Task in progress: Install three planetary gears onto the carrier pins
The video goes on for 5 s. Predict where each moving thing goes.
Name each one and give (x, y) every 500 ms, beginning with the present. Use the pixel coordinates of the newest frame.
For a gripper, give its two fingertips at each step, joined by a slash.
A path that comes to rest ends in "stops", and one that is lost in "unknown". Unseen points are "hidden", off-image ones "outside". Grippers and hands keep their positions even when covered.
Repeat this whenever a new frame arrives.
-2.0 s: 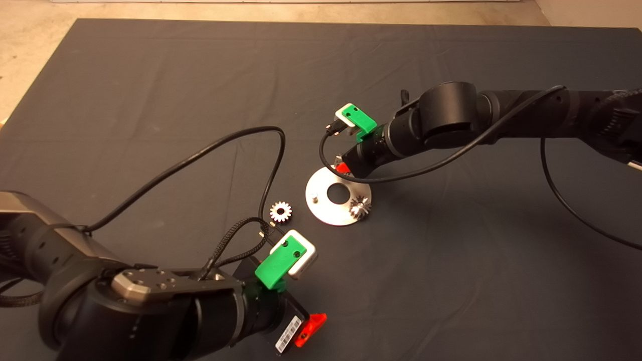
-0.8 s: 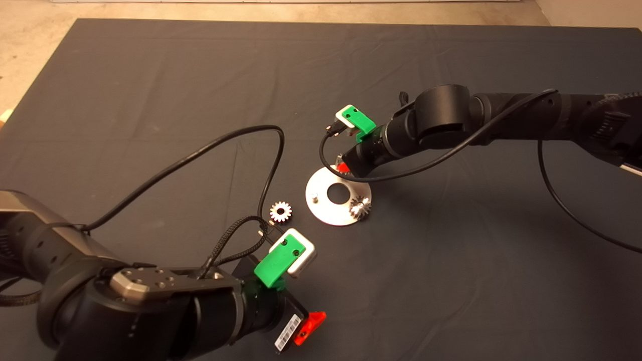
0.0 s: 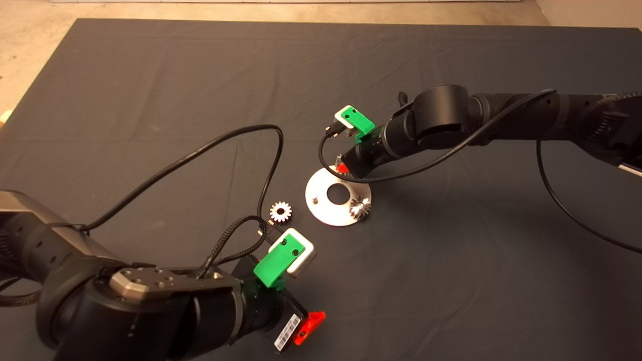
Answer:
robot's left gripper: (282, 273)/(321, 311) (281, 273)/(321, 311) (282, 273)/(321, 311) (282, 273)/(321, 311) (282, 273)/(321, 311) (282, 273)/(321, 311) (282, 271)/(321, 309) (282, 271)/(321, 309) (282, 271)/(321, 308) (276, 255)/(312, 296) (259, 232)/(288, 273)
robot's right gripper: (342, 168)/(351, 161) (339, 171)/(348, 163) (339, 171)/(348, 163) (339, 171)/(349, 163) (338, 172)/(350, 162) (339, 173)/(351, 163) (344, 173)/(361, 159) (346, 178)/(364, 163) (410, 181)/(431, 165) (447, 240)/(468, 215) (476, 240)/(504, 216)

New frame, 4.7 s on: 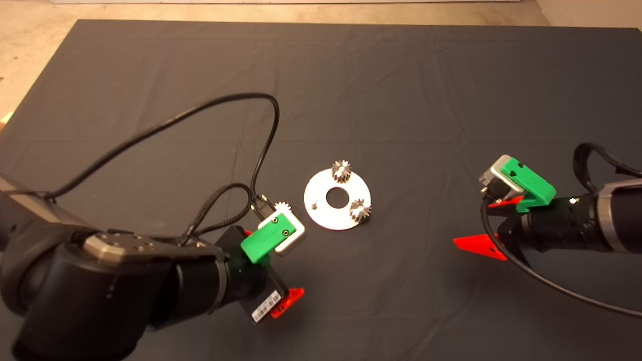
robot's left gripper: (266, 245)/(300, 287) (256, 223)/(284, 263) (258, 210)/(281, 248) (262, 206)/(285, 244) (266, 197)/(287, 234) (269, 192)/(289, 228) (275, 192)/(295, 228) (275, 200)/(293, 235) (276, 197)/(294, 231) (277, 197)/(293, 227) (278, 200)/(291, 224)
robot's right gripper: (460, 240)/(484, 216) (475, 240)/(503, 216) (476, 243)/(503, 218) (459, 251)/(485, 228) stops

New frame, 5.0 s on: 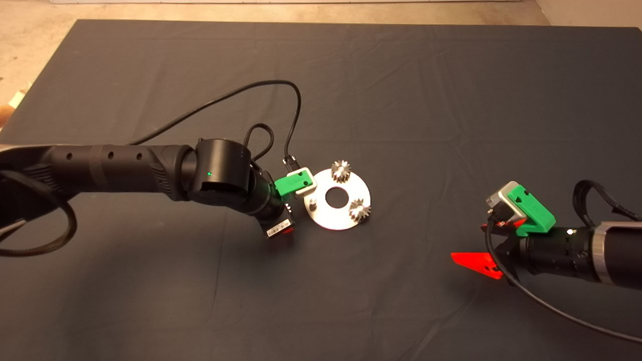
robot's left gripper: (278, 200)/(291, 224) (279, 201)/(291, 223) (281, 205)/(291, 223) (281, 206)/(289, 221) (281, 207)/(289, 220) (284, 215)/(291, 227) (277, 221)/(284, 234) (275, 203)/(281, 216) (287, 201)/(294, 214) (293, 198)/(300, 211) (309, 194)/(317, 207)

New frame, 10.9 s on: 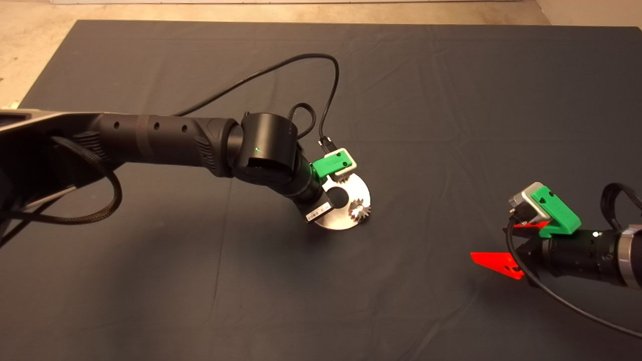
robot's left gripper: (316, 192)/(323, 203) (316, 191)/(323, 203) (315, 191)/(322, 203) (312, 192)/(319, 204) (311, 192)/(319, 204) (312, 192)/(320, 204) (313, 194)/(320, 206) (313, 194)/(321, 207) (311, 192)/(322, 209) (311, 196)/(322, 214) (296, 203)/(310, 228)
robot's right gripper: (476, 254)/(504, 234) (476, 254)/(504, 234) (476, 254)/(504, 234) (475, 254)/(503, 234) (475, 254)/(503, 233) (475, 254)/(503, 233) (475, 254)/(503, 233) (475, 254)/(503, 233) (475, 254)/(503, 233) (474, 254)/(503, 233) (438, 262)/(465, 234)

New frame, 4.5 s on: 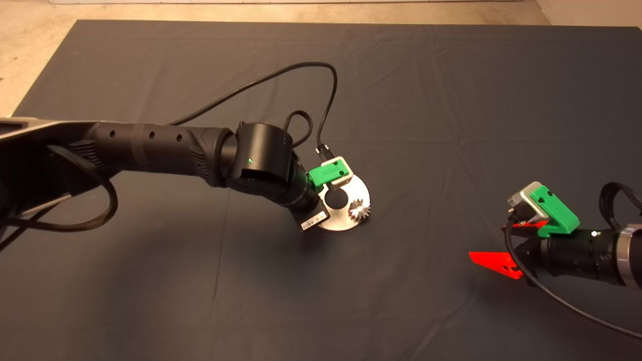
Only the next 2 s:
robot's left gripper: (311, 194)/(322, 213) (298, 204)/(312, 228) (277, 228)/(296, 257) (275, 240)/(299, 267) (274, 242)/(299, 268)
robot's right gripper: (475, 254)/(503, 233) (441, 261)/(468, 234) (424, 266)/(449, 236) (396, 274)/(421, 240) (382, 263)/(410, 229)

